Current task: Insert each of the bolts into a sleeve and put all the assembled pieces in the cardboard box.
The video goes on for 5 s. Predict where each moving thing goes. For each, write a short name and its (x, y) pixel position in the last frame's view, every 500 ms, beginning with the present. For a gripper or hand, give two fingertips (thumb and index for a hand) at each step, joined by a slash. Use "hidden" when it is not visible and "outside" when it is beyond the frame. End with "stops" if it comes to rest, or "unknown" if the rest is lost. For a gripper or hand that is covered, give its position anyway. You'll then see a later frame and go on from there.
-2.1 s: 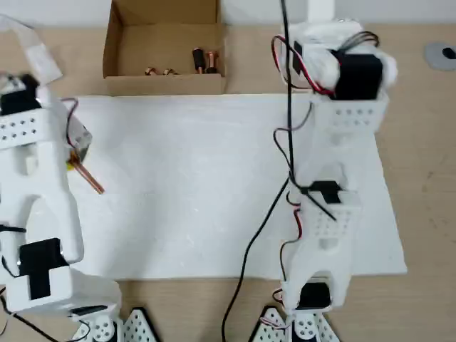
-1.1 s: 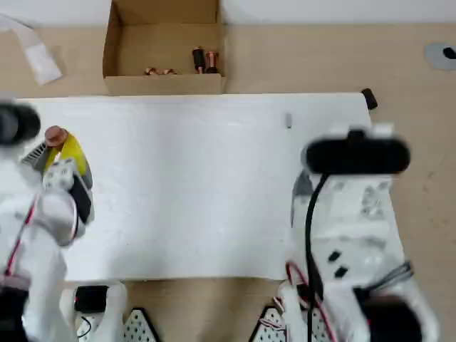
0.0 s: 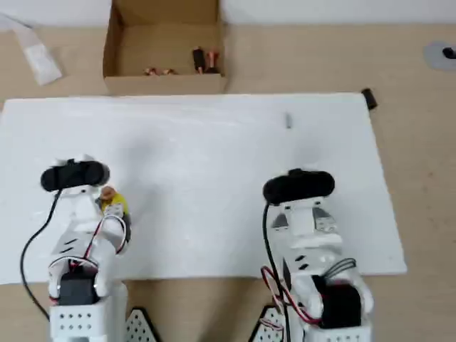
black sleeve: (369, 98) (369, 98) (369, 98) (369, 98) (369, 98) (369, 98) (349, 111) (298, 143) (267, 162) stops
right gripper: (281, 204)/(316, 199) (279, 213)/(304, 208) stops
human hand: outside outside outside outside outside (385, 120)/(376, 93) (355, 132)/(335, 107) (305, 154)/(282, 137) (274, 168)/(251, 155) outside outside

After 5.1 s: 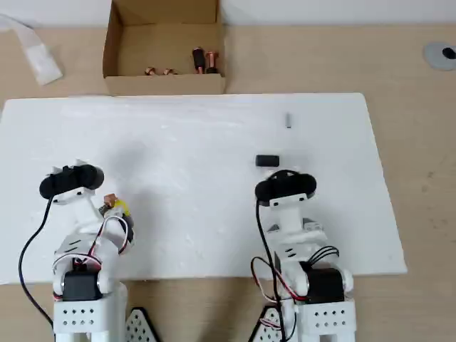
copper bolt: (111, 202) (111, 202) (111, 202) (111, 202) (111, 202) (103, 198) (97, 194) stops
left gripper: (106, 204)/(118, 199) (106, 204)/(118, 199) (106, 204)/(118, 199) (106, 204)/(118, 199) (106, 204)/(118, 199) (98, 199)/(109, 194) (91, 196)/(103, 191) stops
right gripper: (278, 213)/(301, 209) (278, 213)/(301, 209) (276, 213)/(300, 208) (268, 214)/(292, 207) (265, 210)/(293, 202) (262, 172)/(293, 163) (263, 156)/(286, 142) (267, 167)/(276, 146) (266, 169)/(269, 151) (265, 168)/(267, 155) (265, 161)/(267, 149)

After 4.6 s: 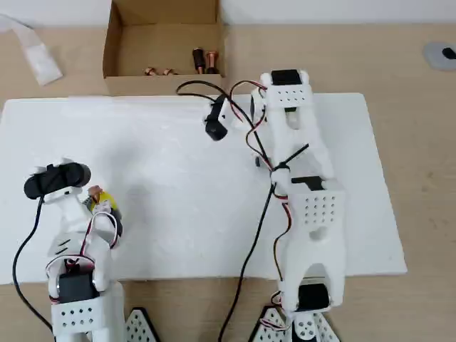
copper bolt: (96, 194) (95, 193) (93, 191) (78, 167) (113, 157) (128, 159) (155, 167) (164, 163) (182, 162) (183, 160) (179, 154)
black sleeve: (267, 161) (266, 153) (265, 145) (252, 101) hidden (210, 173) (194, 178) stops
left gripper: (90, 197)/(103, 192) (89, 194)/(101, 189) (88, 191)/(100, 186) (72, 167)/(85, 162) (103, 152)/(119, 150) (114, 149)/(133, 147) (140, 152)/(159, 151) (148, 148)/(168, 148) (167, 145)/(186, 146) (169, 143)/(188, 145) (164, 137)/(183, 138)
right gripper: (265, 167)/(267, 155) (265, 160)/(268, 147) (265, 152)/(268, 140) (249, 110)/(261, 101) (247, 182)/(260, 175) (205, 182)/(217, 173) (190, 187)/(202, 176) stops

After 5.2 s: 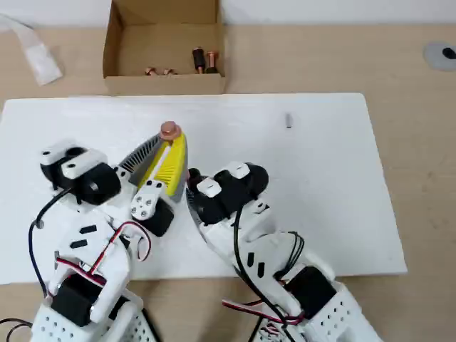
copper bolt: (177, 151) (180, 151) (185, 150) (189, 154) (196, 149) (204, 139) (213, 129) hidden hidden hidden hidden
black sleeve: (195, 178) (195, 178) (196, 178) (196, 178) (201, 168) (208, 152) (214, 136) hidden hidden hidden hidden
left gripper: (162, 134)/(180, 135) (165, 133)/(184, 134) (170, 134)/(188, 135) (176, 139)/(193, 140) (169, 147)/(183, 149) (152, 157)/(163, 159) (135, 167)/(144, 170) (109, 166)/(116, 166) (107, 169)/(114, 169) (110, 172)/(116, 172) (106, 175)/(112, 175)
right gripper: (190, 187)/(202, 176) (190, 187)/(202, 176) (191, 187)/(203, 176) (191, 187)/(204, 176) (195, 176)/(208, 166) (201, 159)/(215, 150) (208, 142)/(222, 134) (187, 59)/(200, 54) (183, 50)/(194, 46) (183, 59)/(195, 55) (189, 59)/(214, 49)

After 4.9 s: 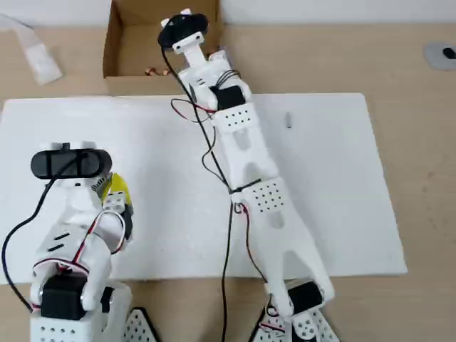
left gripper: (110, 172)/(116, 173) (91, 184)/(97, 183) (86, 201)/(93, 199) (91, 217)/(98, 214) (93, 224)/(100, 222) stops
right gripper: (182, 61)/(207, 50) (214, 54)/(241, 45) (248, 95)/(281, 87) (272, 169)/(306, 160) (281, 206)/(312, 201) (281, 217)/(300, 213) stops

